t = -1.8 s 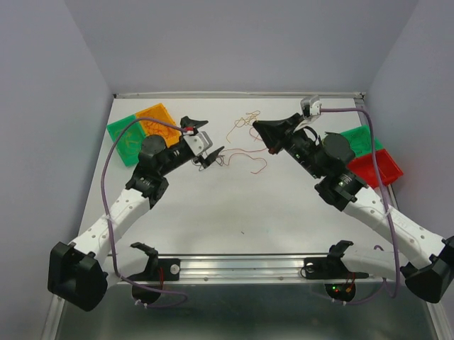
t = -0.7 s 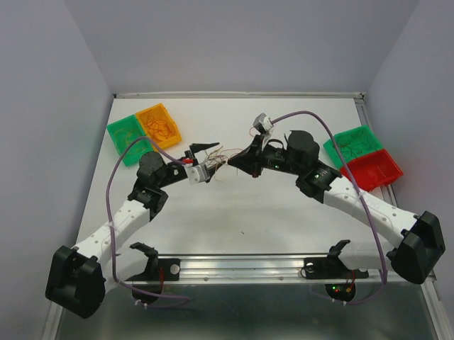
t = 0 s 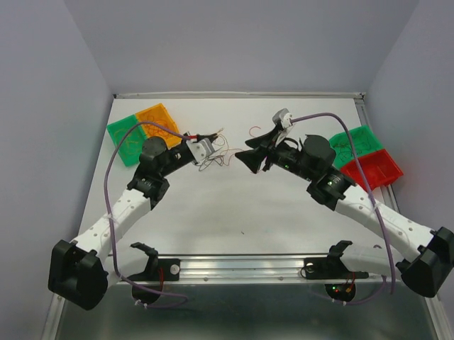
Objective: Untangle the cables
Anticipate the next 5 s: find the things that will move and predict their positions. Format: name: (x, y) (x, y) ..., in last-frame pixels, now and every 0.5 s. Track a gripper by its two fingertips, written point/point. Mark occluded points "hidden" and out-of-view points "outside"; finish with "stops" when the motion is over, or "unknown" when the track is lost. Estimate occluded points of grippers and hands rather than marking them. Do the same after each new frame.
yellow cable: (221, 140) (142, 127) (135, 131) (131, 142) (130, 140) (127, 140) hidden hidden (127, 140) stops
robot's left gripper: (216, 134)/(216, 134) (142, 116)/(142, 116) (127, 121)/(127, 121) (132, 130)/(132, 130) (123, 130)/(131, 131) (120, 120)/(131, 122) (126, 112)/(138, 116) (173, 114)/(183, 121) (195, 121)/(205, 128) (188, 120)/(200, 128) (190, 124)/(201, 132)
robot's right gripper: (234, 154)/(243, 143) (245, 147)/(257, 140) (246, 148)/(258, 142) (241, 155)/(252, 150) (222, 156)/(236, 150) (217, 157)/(227, 152) (220, 163)/(224, 161) (229, 163)/(229, 162) (224, 169)/(233, 164) (221, 167)/(227, 164) (226, 165)/(226, 165)

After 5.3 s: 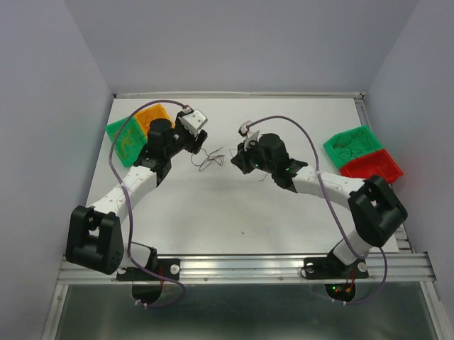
red cable: (249, 161) (236, 169) (230, 174) (232, 171) (233, 160) (231, 154) (228, 147) (218, 148) (209, 143) (187, 126) (163, 118)
robot's left gripper: (195, 125)/(207, 135) (207, 130)/(219, 152) (218, 140)/(223, 165) (236, 148)/(238, 168) (236, 148)/(238, 165) (237, 153)/(238, 160) (226, 145)/(226, 145) (213, 140)/(213, 140) (210, 131)/(210, 131) (184, 113)/(184, 113) (163, 108)/(163, 108)
robot's right gripper: (230, 162)/(230, 162) (231, 156)/(231, 156) (228, 162)/(228, 162) (224, 159)/(224, 159) (229, 150)/(229, 150) (229, 148)/(229, 148) (245, 144)/(245, 144) (246, 152)/(246, 152) (219, 152)/(219, 152) (230, 148)/(239, 144) (233, 150)/(243, 146)

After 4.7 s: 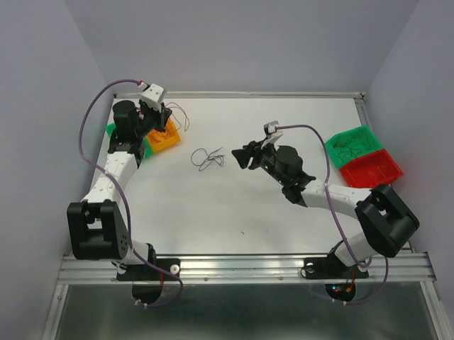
red cable: (175, 117) (155, 119) (157, 122) (157, 128) stops
black cable: (209, 159) (209, 159) (209, 159) (209, 159) (209, 159) (209, 159) (209, 159) (207, 158) (204, 156) (211, 148) (263, 141)
robot's left gripper: (171, 110)/(171, 110) (148, 112)/(148, 112) (150, 121)/(150, 121) (148, 119)/(148, 119) (152, 119)/(152, 119) (155, 122)/(155, 122) (149, 120)/(157, 117) (147, 117)/(166, 113) (146, 110)/(165, 106) (146, 114)/(165, 111) (159, 111)/(178, 110)
robot's right gripper: (233, 150)/(242, 146) (234, 150)/(244, 147) (236, 152)/(245, 149) (237, 153)/(246, 150) (239, 154)/(247, 151) (241, 158)/(249, 154) (220, 160)/(235, 153) (208, 163)/(223, 150) (205, 163)/(216, 148) (212, 155)/(212, 155) (261, 139)/(261, 139)

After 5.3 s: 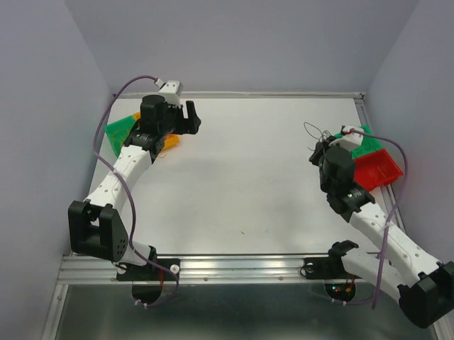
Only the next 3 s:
black cable: (319, 136) hidden hidden hidden (368, 172) (368, 172) hidden
robot's left gripper: (180, 119)/(199, 121) (185, 125)/(203, 128) (186, 125)/(205, 129) (188, 125)/(207, 130) (190, 128)/(209, 132) (191, 127)/(210, 132) (166, 133)/(190, 136)
robot's right gripper: (319, 143)/(319, 143) (369, 174)/(369, 174) (367, 176)/(367, 176) (360, 176)/(360, 176) (367, 157)/(372, 164) (366, 143)/(382, 162) (335, 162)/(353, 170)

